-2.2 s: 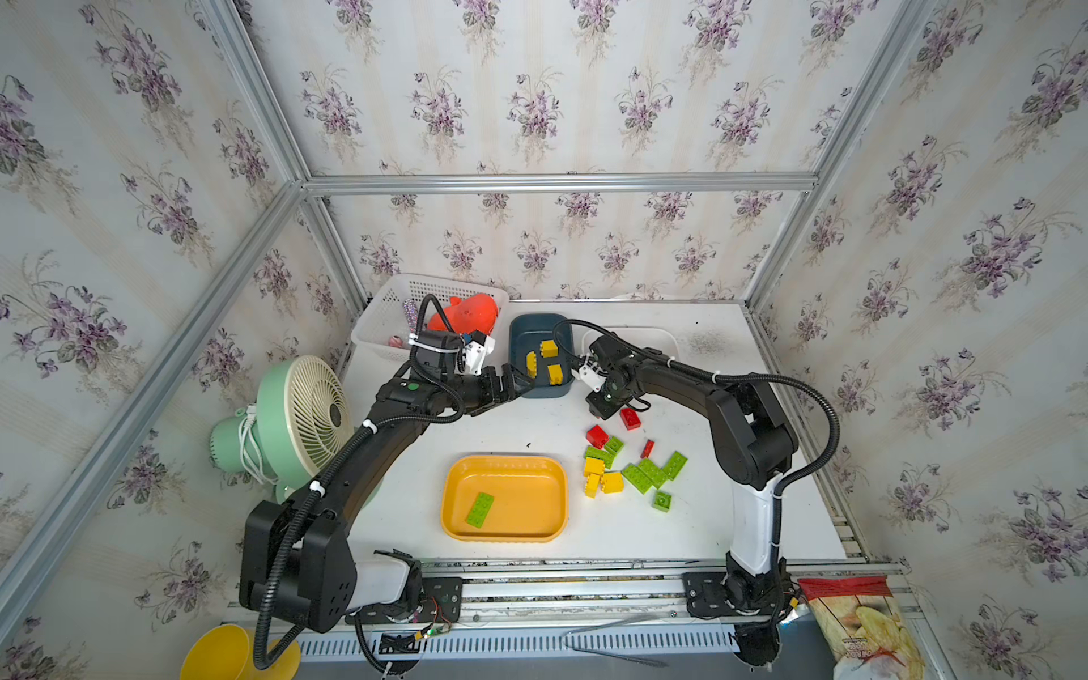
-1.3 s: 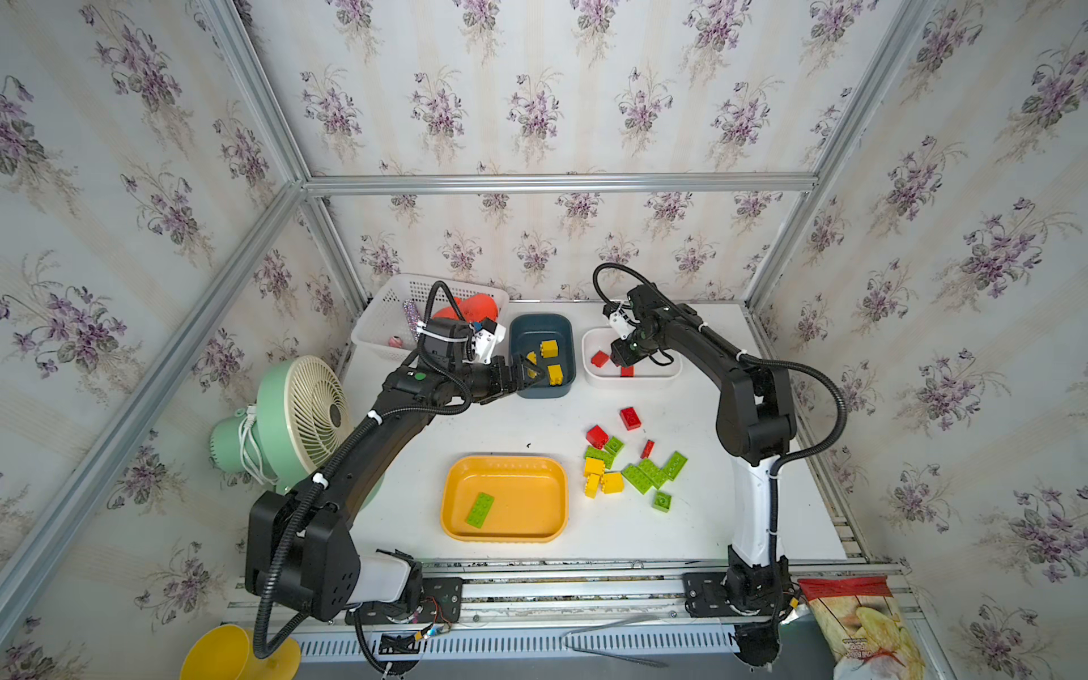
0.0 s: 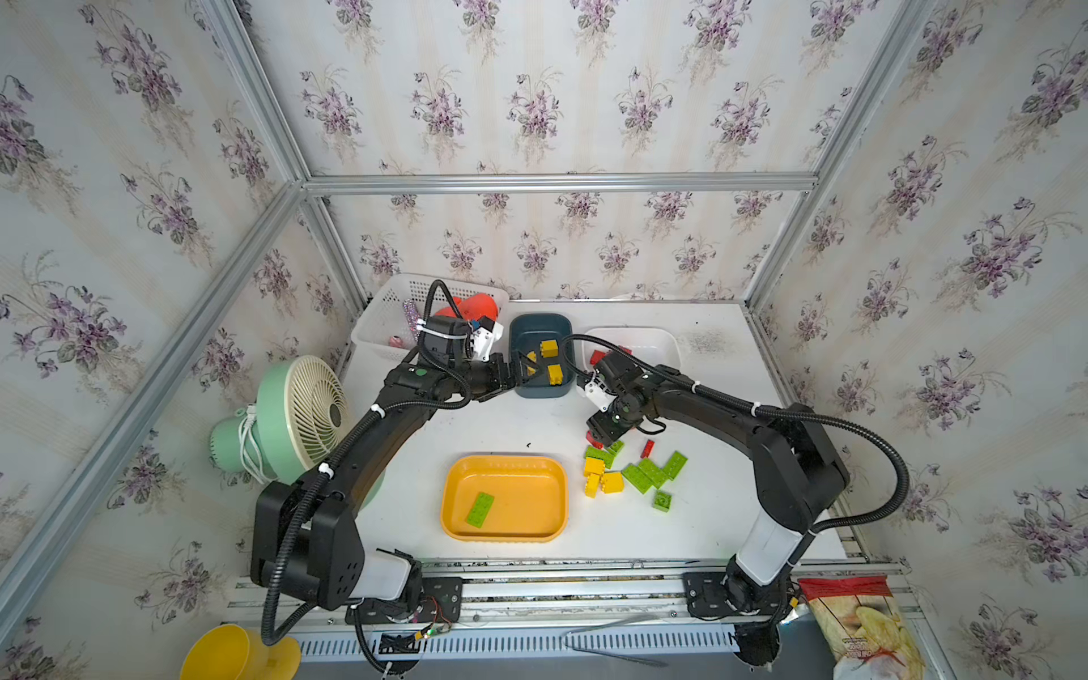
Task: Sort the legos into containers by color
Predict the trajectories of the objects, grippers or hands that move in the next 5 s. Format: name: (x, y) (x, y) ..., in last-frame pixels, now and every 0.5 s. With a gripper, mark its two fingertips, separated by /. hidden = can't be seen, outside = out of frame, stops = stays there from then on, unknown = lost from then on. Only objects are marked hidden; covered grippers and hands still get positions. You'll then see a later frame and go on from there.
red lego brick: (597, 435) (597, 435) (597, 435) hidden (638, 360) hidden hidden hidden hidden hidden (637, 364)
red lego brick: hidden (629, 416) (629, 416) (629, 416) (629, 416) (629, 416) (629, 416) (629, 416) hidden hidden (650, 358)
robot's right gripper: (592, 433)/(610, 418) (589, 433)/(599, 424) (593, 423)/(602, 414) (627, 362)/(637, 356) (629, 350)/(641, 343) (630, 367)/(651, 357) (621, 419)/(646, 410) (620, 411)/(638, 403) (629, 412)/(640, 407) (648, 349)/(659, 345) (633, 353)/(651, 345)

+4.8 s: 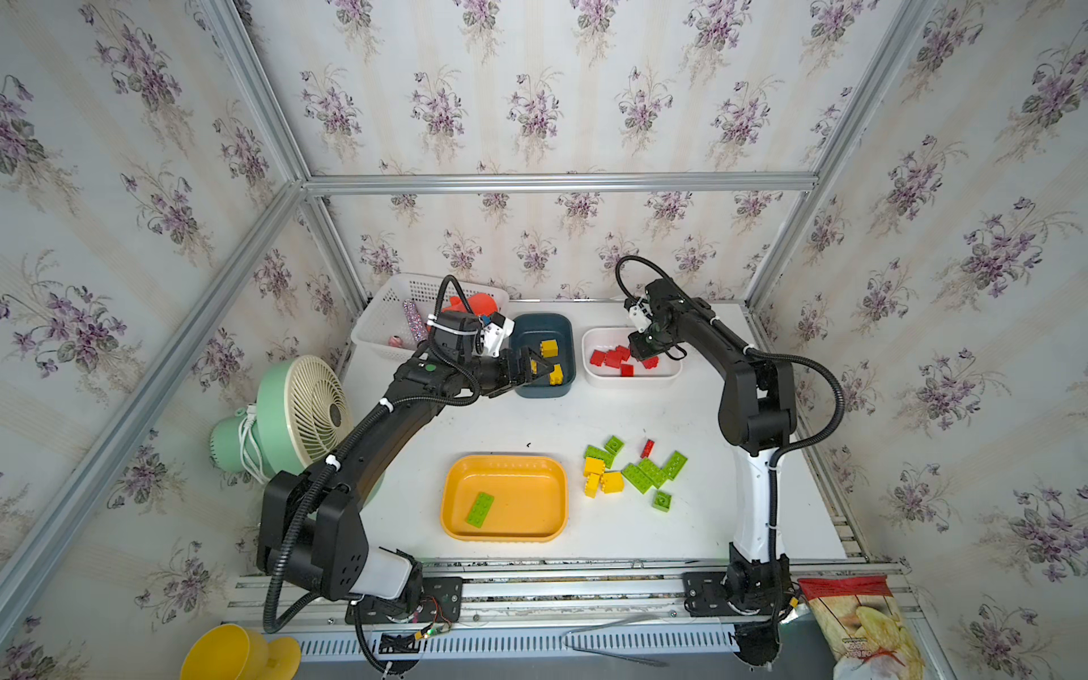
thin red lego brick: (648, 449) (648, 449) (648, 449) (648, 449) hidden hidden (637, 348) stops
robot's left gripper: (525, 380)/(553, 368) (524, 381)/(552, 370) (527, 383)/(554, 370) (525, 385)/(553, 373) (524, 379)/(551, 366) (525, 374)/(552, 361) (523, 373)/(551, 361) (514, 380)/(542, 368) (507, 385)/(536, 373) (497, 400)/(526, 389) (494, 406)/(524, 395)
robot's right gripper: (635, 347)/(646, 343) (637, 369)/(660, 361) (642, 440)/(670, 442) (641, 440)/(653, 444) (645, 402)/(651, 403) (640, 335)/(645, 336) (637, 328)/(652, 329) (625, 382)/(644, 376) (593, 462)/(602, 442) (583, 463)/(588, 445) (589, 472)/(594, 454)

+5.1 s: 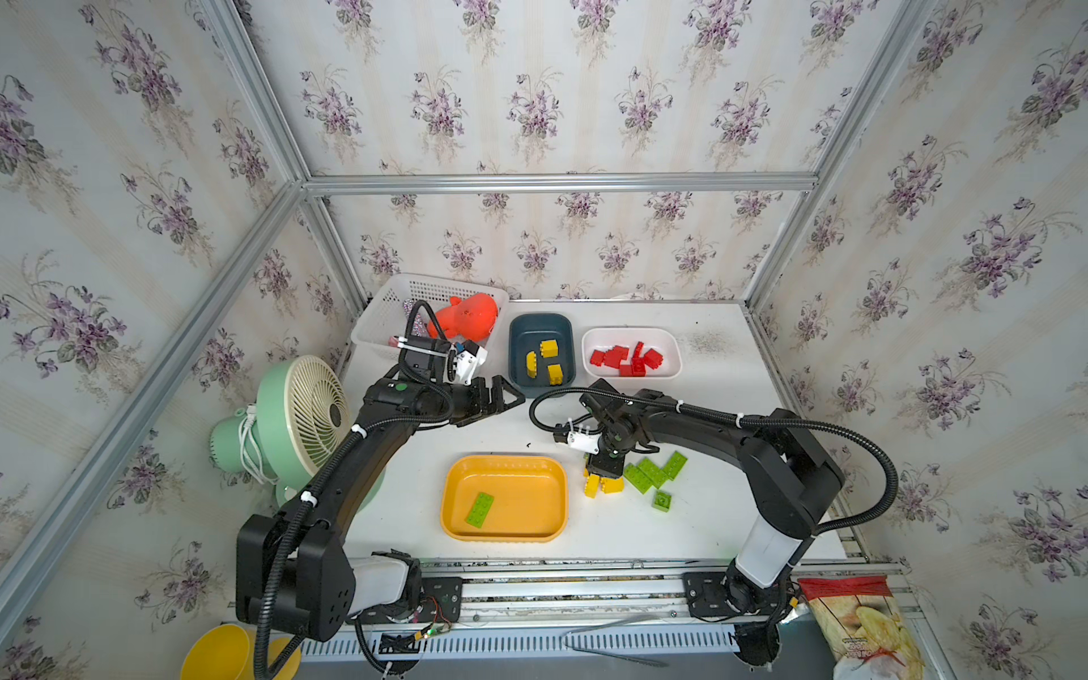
yellow lego brick: (593, 466) (593, 466) hidden hidden hidden hidden (551, 360) stops
robot's left gripper: (494, 410)/(524, 399) (495, 416)/(523, 406) (497, 402)/(525, 393) (491, 391)/(519, 383) (489, 395)/(516, 386) (489, 400)/(515, 390) (493, 395)/(518, 383) (493, 397)/(518, 384) (492, 399)/(517, 387) (491, 401)/(516, 389) (490, 385)/(515, 374)
robot's right gripper: (589, 472)/(593, 456) (587, 460)/(590, 447) (560, 374)/(566, 365) (538, 345)/(545, 338) (544, 349)/(558, 334) (587, 397)/(607, 385) (593, 453)/(622, 455) (583, 473)/(607, 479) (578, 478)/(591, 481) (580, 465)/(590, 467) (566, 366)/(575, 367)

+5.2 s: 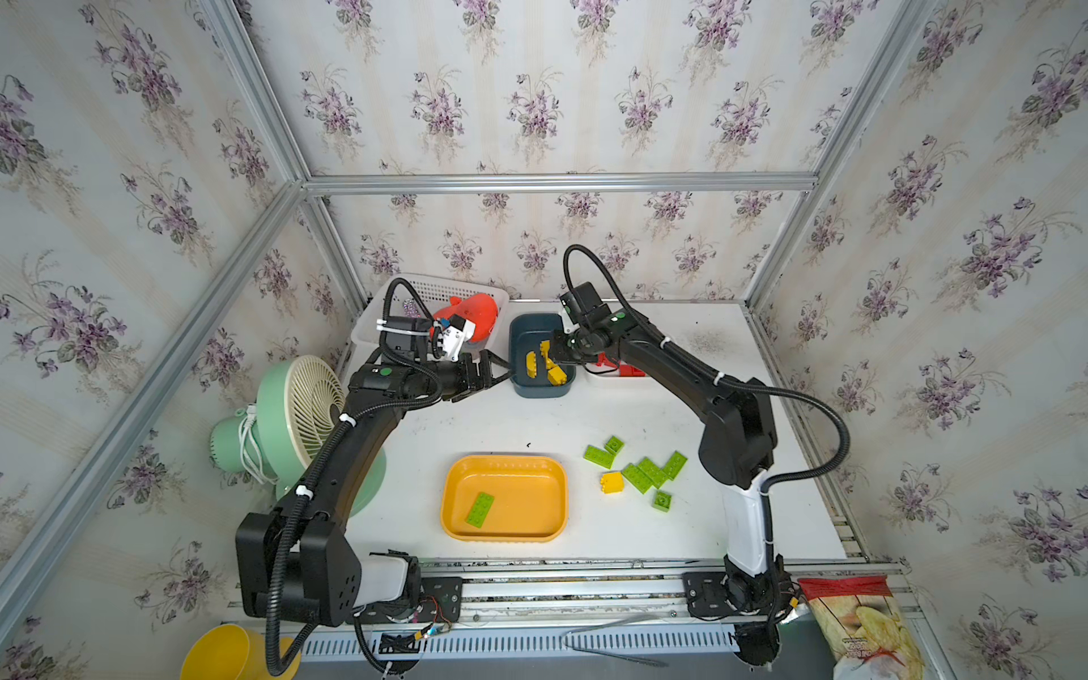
yellow lego brick: (612, 483) (612, 483) (612, 483) (612, 483) hidden hidden hidden hidden hidden (530, 342) (530, 342)
robot's right gripper: (550, 350)/(558, 350) (537, 350)/(546, 349) (544, 355)/(563, 353) (595, 434)/(619, 427) (596, 479)/(623, 469) (597, 484)/(616, 477) (591, 461)/(608, 456) (558, 377)/(574, 374) (523, 334)/(537, 330) (521, 335)/(543, 328) (561, 372)/(584, 358)

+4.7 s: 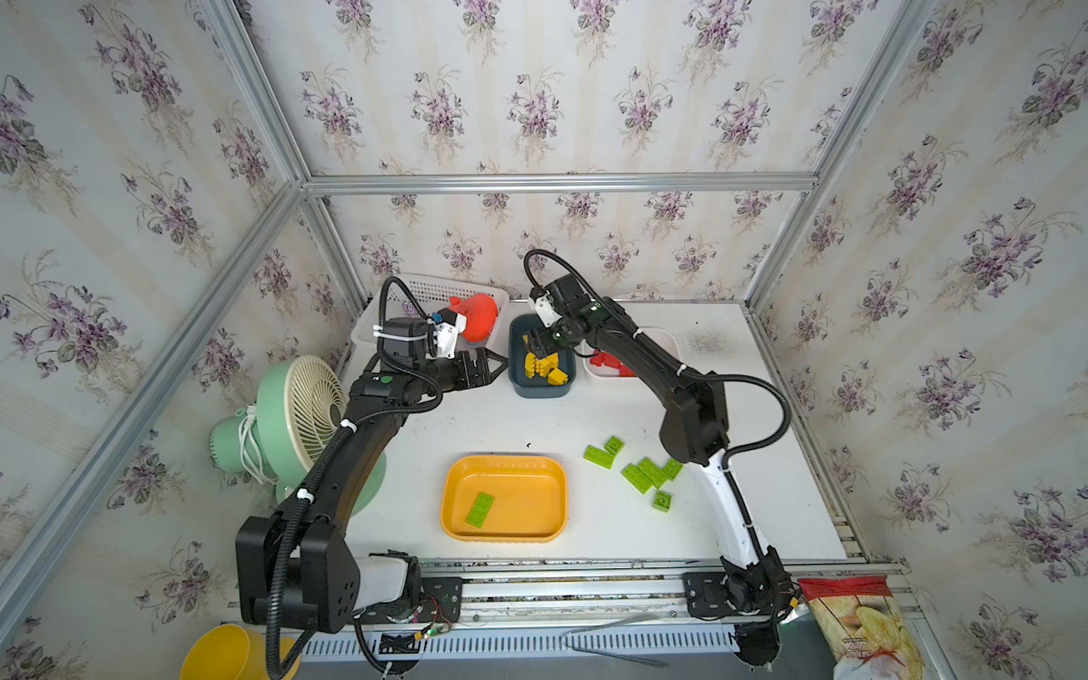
square green lego brick: (614, 445) (614, 445) (614, 445) (614, 445) (613, 441) (592, 439) (530, 488) (510, 507) stops
robot's left gripper: (478, 369)/(507, 363) (476, 388)/(505, 382) (475, 410)/(504, 405) (477, 415)/(506, 409) (478, 416)/(506, 409) (471, 416)/(499, 409) (463, 429)/(492, 419) (460, 438)/(490, 426) stops
robot's right gripper: (529, 341)/(551, 332) (589, 415)/(611, 397) (610, 448)/(628, 429) (606, 443)/(621, 429) (616, 443)/(626, 434) (584, 439)/(592, 430) (523, 496)/(528, 483) (509, 499)/(517, 474) (589, 463)/(603, 440) (600, 460)/(609, 438) (593, 464)/(600, 446)

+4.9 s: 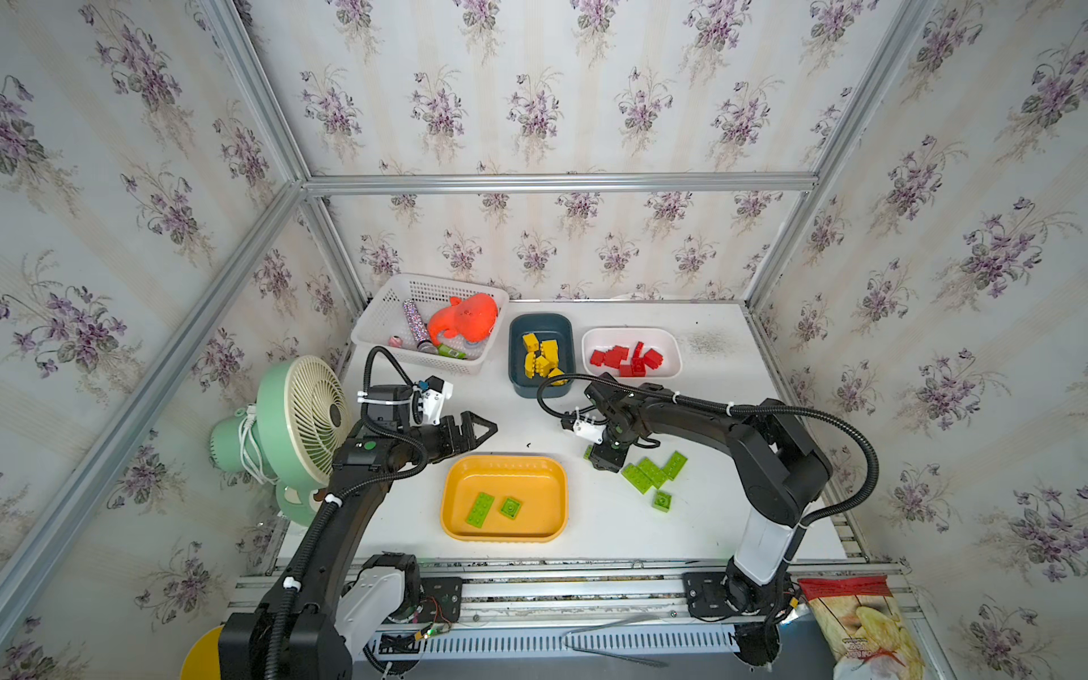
square green lego brick: (510, 507) (510, 507) (510, 507) (506, 513) (495, 525) stops
long green lego brick: (598, 456) (593, 455) (559, 459) (521, 491) (532, 484) stops
robot's right gripper: (594, 464)/(602, 445) (593, 458)/(597, 449) (543, 471)/(547, 458) (509, 489)/(516, 464) (586, 462)/(598, 439) (619, 473)/(636, 460) (622, 485)/(641, 475) stops

